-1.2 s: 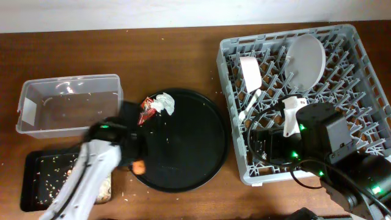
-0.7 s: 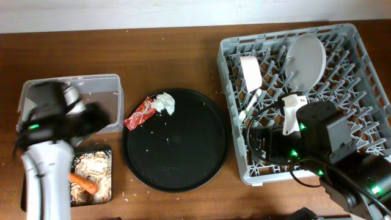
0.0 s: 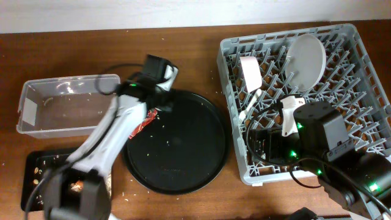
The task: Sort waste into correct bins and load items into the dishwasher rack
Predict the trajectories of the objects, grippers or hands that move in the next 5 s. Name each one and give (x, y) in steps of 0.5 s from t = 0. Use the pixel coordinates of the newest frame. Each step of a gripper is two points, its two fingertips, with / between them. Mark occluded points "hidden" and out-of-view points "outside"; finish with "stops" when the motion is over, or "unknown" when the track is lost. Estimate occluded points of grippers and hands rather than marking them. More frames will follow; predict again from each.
red wrapper: (141, 123) (139, 126) (137, 128) (136, 132) (135, 134) (137, 127) (89, 107) stops
robot's left gripper: (169, 102)/(169, 102) (136, 100)/(157, 104) (158, 121)/(158, 121) (142, 128)/(143, 129) (135, 133)/(146, 137) (143, 130)/(143, 130) (70, 90)/(95, 84) (84, 200)/(129, 209) (85, 201)/(130, 210) (64, 153)/(117, 164) (119, 135)/(151, 148)
robot's right gripper: (245, 136)/(278, 131) (244, 136)/(277, 131) (244, 137)/(277, 132) (244, 137)/(277, 132) (244, 137)/(277, 132) (244, 137)/(277, 132) (244, 135)/(276, 129) (264, 152)/(298, 141) (255, 142)/(284, 131) stops

